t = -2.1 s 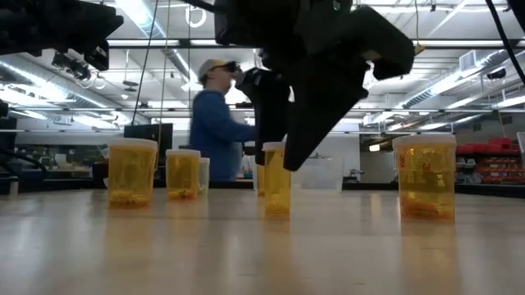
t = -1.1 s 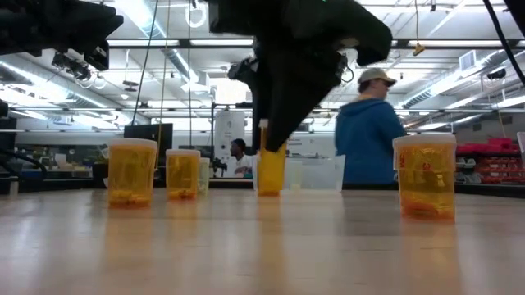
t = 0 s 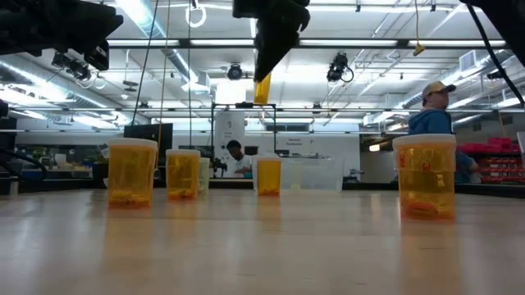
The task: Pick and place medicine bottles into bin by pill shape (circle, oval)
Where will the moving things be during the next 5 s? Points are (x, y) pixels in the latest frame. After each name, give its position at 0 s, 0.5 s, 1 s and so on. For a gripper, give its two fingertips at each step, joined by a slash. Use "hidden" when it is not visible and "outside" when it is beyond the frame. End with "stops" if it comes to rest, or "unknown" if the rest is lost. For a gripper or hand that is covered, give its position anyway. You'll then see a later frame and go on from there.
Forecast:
slim amber pill bottle: (262, 84) (278, 82) (282, 94) (284, 104) (290, 117) (295, 129) (305, 146) (314, 162) (322, 175) stops
robot's right gripper: (260, 80)/(258, 82) (275, 81)/(276, 82) (277, 89)/(280, 91) (280, 109)/(282, 111) (285, 119)/(288, 121) (289, 125)/(293, 127) (311, 161)/(314, 162) (315, 169)/(318, 170) (316, 173)/(319, 174) (315, 173)/(319, 174) (306, 164)/(312, 165)

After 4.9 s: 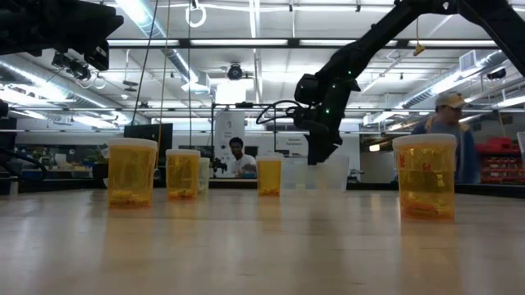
medium amber pill bottle: (269, 176) (269, 176) (269, 176) (269, 176) (269, 176) (269, 176) (269, 176) (271, 176) (275, 175) (279, 174) (290, 138)
robot's right gripper: (309, 167)/(315, 168) (290, 150)/(295, 151) (274, 133)/(277, 136) (285, 127)/(281, 131) (262, 126)/(260, 127) (239, 146)/(239, 146) (250, 149)/(248, 149) (259, 162)/(255, 162) (264, 163)/(261, 163) (270, 163)/(267, 163) (289, 128)/(284, 133)

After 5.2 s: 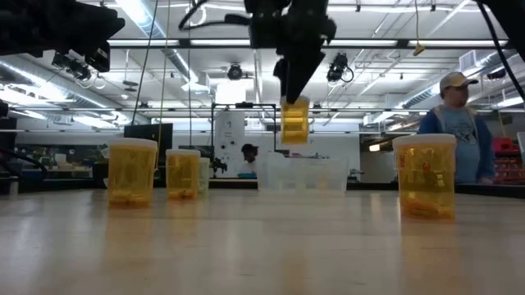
medium amber pill bottle: (294, 120) (307, 79) (328, 53) (354, 36) (415, 15) (470, 8) (514, 3) hidden hidden hidden hidden
robot's right gripper: (291, 102)/(286, 110) (302, 48)/(294, 64) (320, 17)/(312, 38) (352, 12)/(344, 33) outside/(393, 10) outside outside/(505, 6) outside outside outside outside/(523, 149)

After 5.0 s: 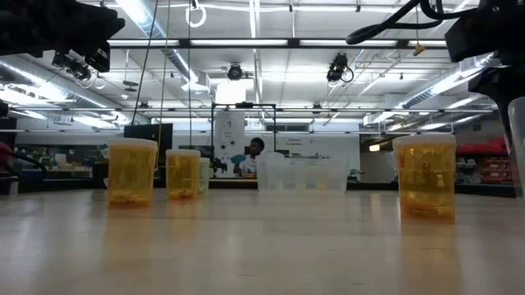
robot's right gripper: outside/(523, 149) outside/(517, 106) outside/(501, 97) (519, 79)/(482, 97) (490, 79)/(455, 98) (482, 140)/(443, 147) (478, 139)/(432, 144) (472, 141)/(430, 145) (439, 105)/(404, 114) (426, 47)/(385, 68) (428, 79)/(383, 93)

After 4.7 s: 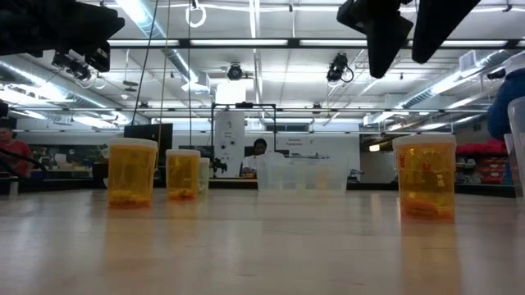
wide amber pill bottle with red markings: (426, 177) (426, 177) (426, 177) (427, 177) (427, 177) (427, 177) (426, 177) (428, 175) (420, 119) (461, 54) hidden
robot's right gripper: (421, 62)/(379, 78) (444, 90)/(393, 104) (451, 106)/(390, 117) (460, 140)/(398, 142) (456, 143)/(397, 145) (447, 143)/(394, 147) (457, 164)/(402, 164) (447, 163)/(402, 163) (438, 105)/(398, 113) (480, 36)/(437, 60) outside

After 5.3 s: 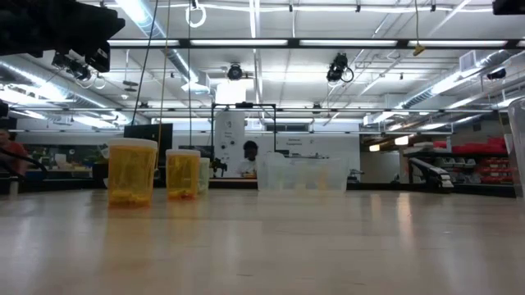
robot's right gripper: outside outside outside outside outside outside (487, 104)/(456, 119) (445, 132)/(416, 144) (414, 122)/(387, 135) (379, 52)/(356, 63) (407, 75)/(383, 84)

